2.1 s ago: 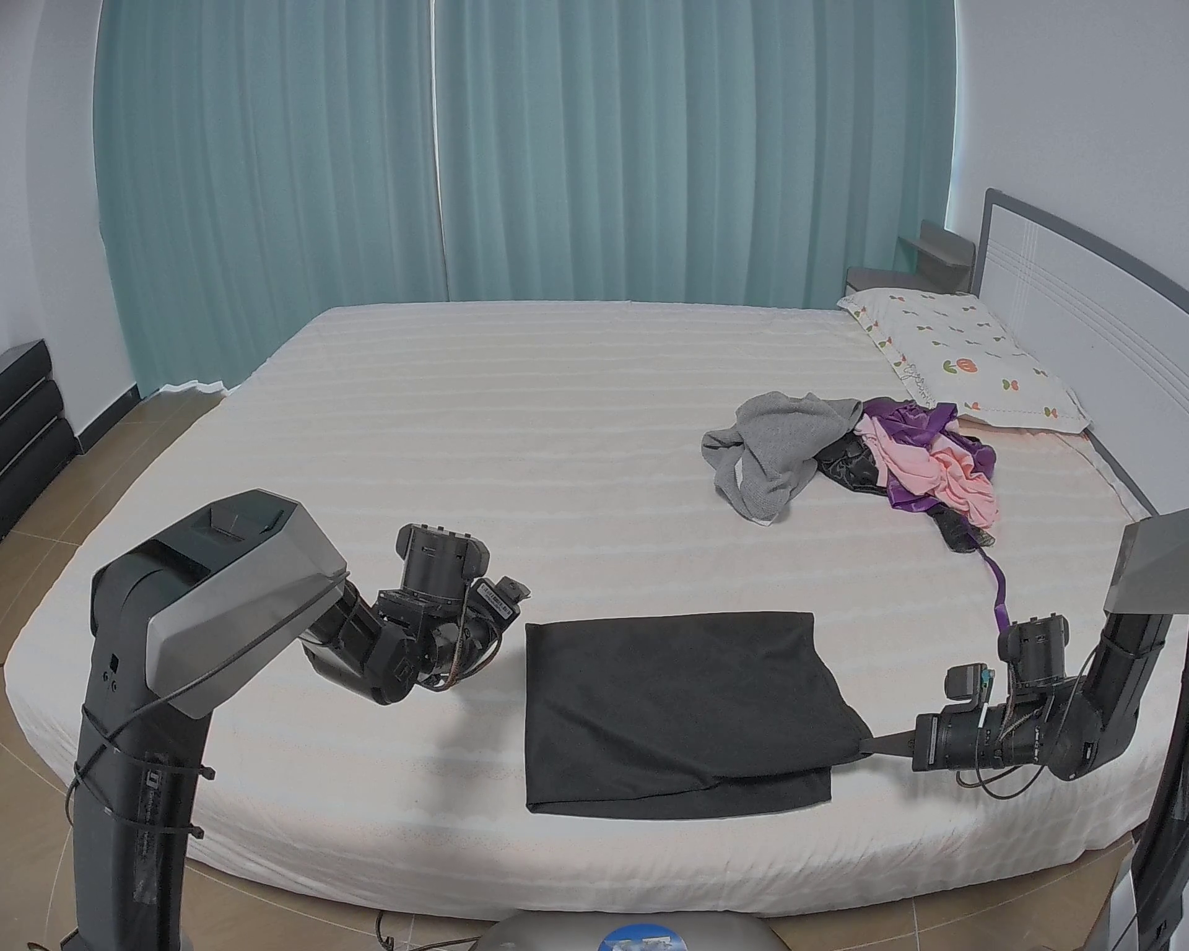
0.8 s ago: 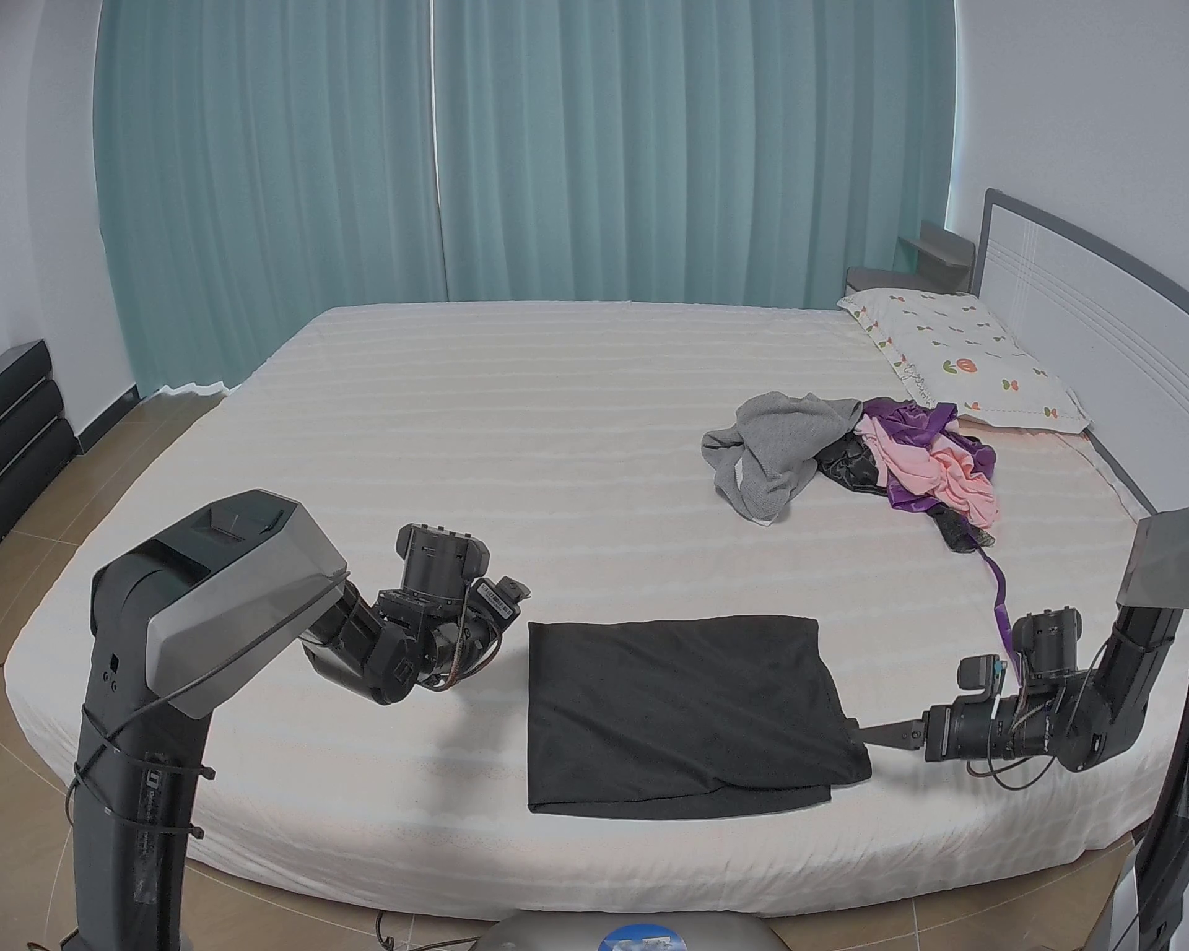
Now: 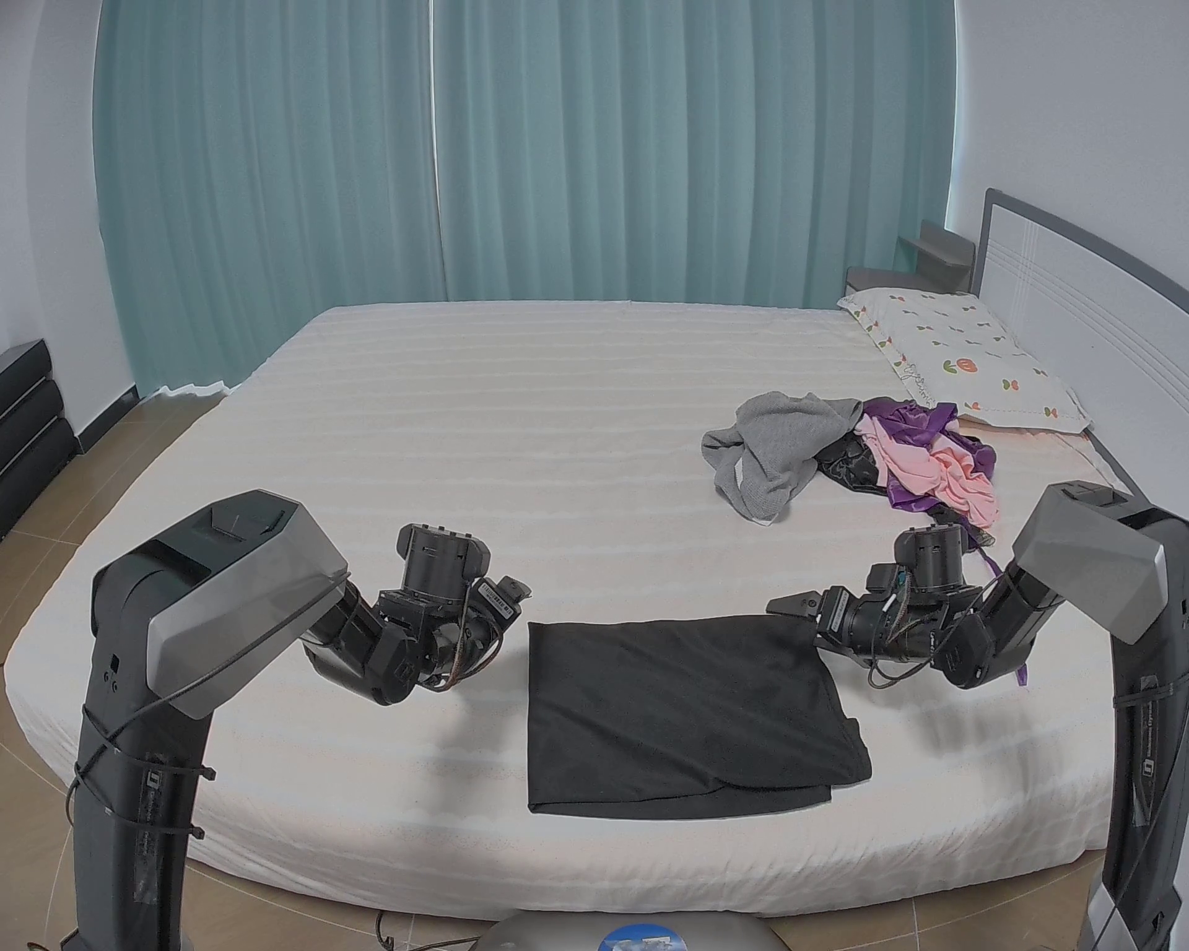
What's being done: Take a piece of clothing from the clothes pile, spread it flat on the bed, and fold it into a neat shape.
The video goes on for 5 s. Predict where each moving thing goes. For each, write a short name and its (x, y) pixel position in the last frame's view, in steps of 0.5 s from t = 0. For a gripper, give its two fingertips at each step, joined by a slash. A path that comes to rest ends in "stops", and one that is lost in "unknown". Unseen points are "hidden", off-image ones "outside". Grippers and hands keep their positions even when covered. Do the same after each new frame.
robot's left gripper: (472, 653)/(524, 595) (472, 653)/(525, 595) (473, 653)/(525, 596) (474, 653)/(526, 596) (477, 659)/(530, 602) (502, 700)/(567, 655) (521, 702)/(594, 672) (547, 692)/(577, 678) (556, 689)/(562, 687) stops
robot's right gripper: (773, 610)/(818, 643) (774, 605)/(821, 638) (796, 614)/(802, 618) (816, 602)/(818, 603) (805, 600)/(834, 622) (825, 626)/(869, 666) (842, 647)/(881, 692) (842, 658)/(881, 703) (855, 663)/(893, 709) stops

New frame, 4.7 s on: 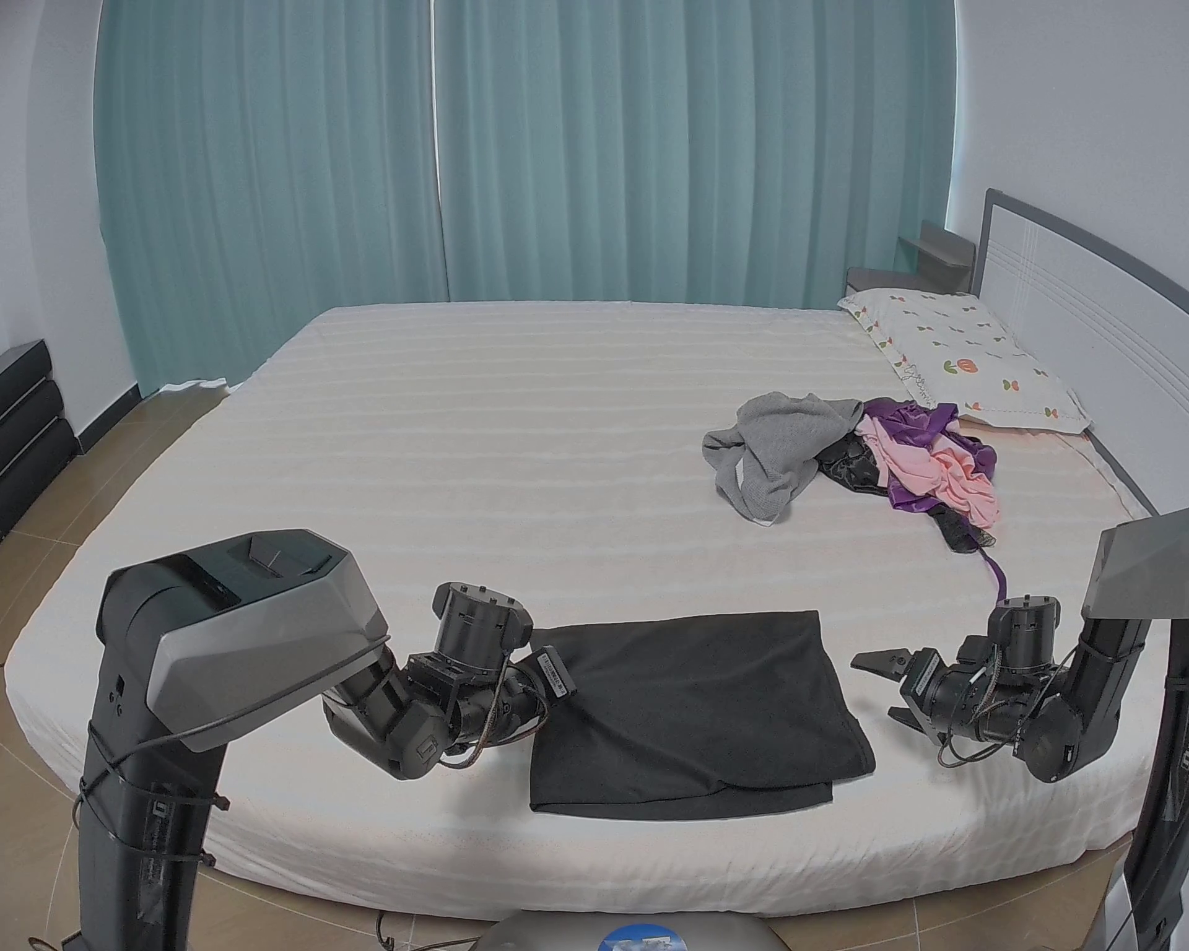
robot's left gripper: (554, 685)/(559, 682) (549, 683)/(554, 680) (543, 683)/(548, 680) (538, 680)/(543, 677) (538, 680)/(543, 677) (524, 692)/(564, 666) (499, 692)/(558, 639) (401, 643)/(455, 576) (235, 552)/(300, 485) (74, 565)/(142, 518) outside/(27, 644)
robot's right gripper: (855, 665)/(891, 713) (855, 666)/(891, 714) (855, 668)/(891, 716) (854, 668)/(890, 717) (852, 669)/(889, 717) (851, 671)/(887, 719) (848, 675)/(886, 722) (895, 624)/(935, 671) (1017, 575)/(1057, 604) (1080, 687)/(1124, 675) (1111, 808)/(1167, 743)

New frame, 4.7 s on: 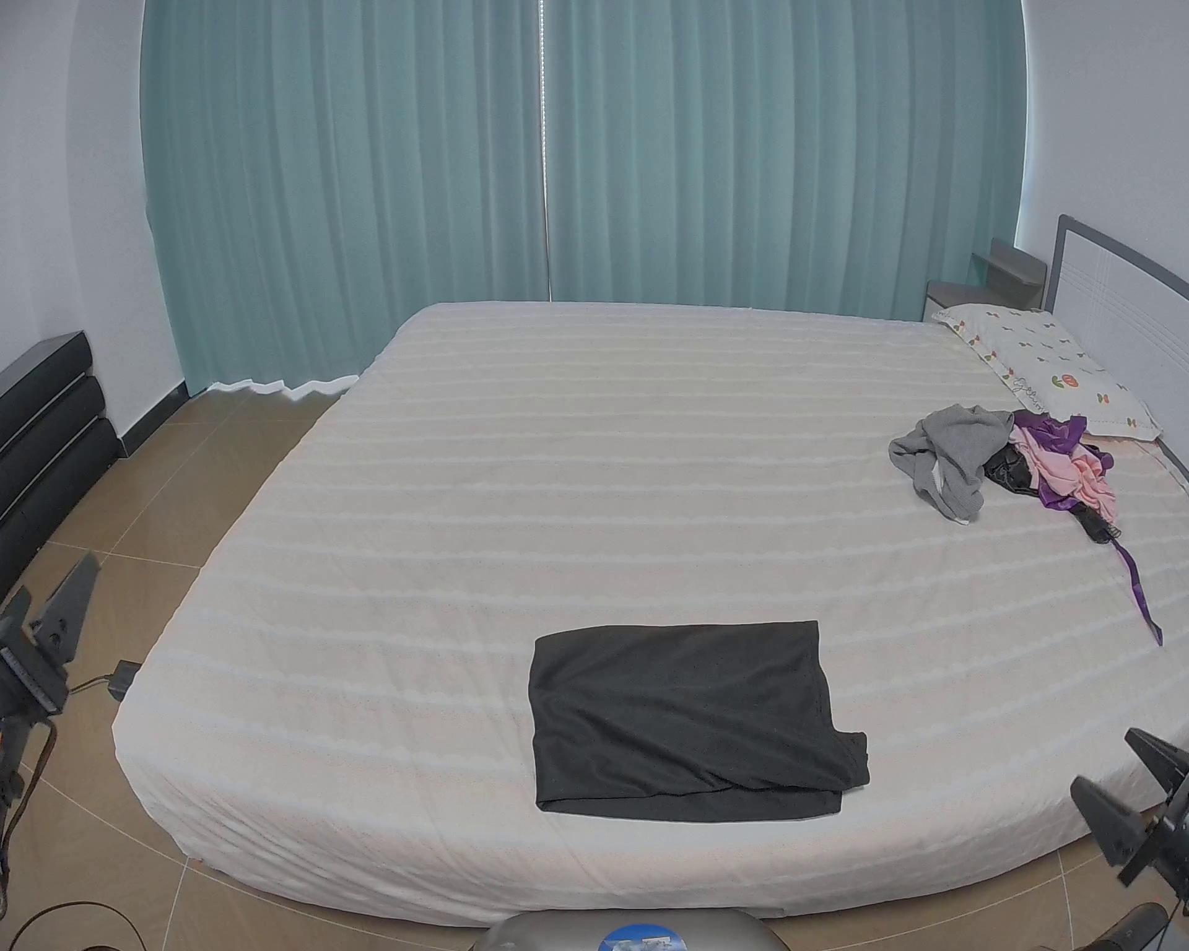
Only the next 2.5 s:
robot's left gripper: (30, 595)/(95, 562) outside/(9, 692) outside/(7, 738) outside/(58, 771) (31, 781)/(105, 808) (55, 791)/(135, 833)
robot's right gripper: (1075, 775)/(1125, 733) (1152, 770)/outside (1162, 783)/outside (1179, 740)/outside (1137, 779)/outside (1112, 805)/(1177, 758)

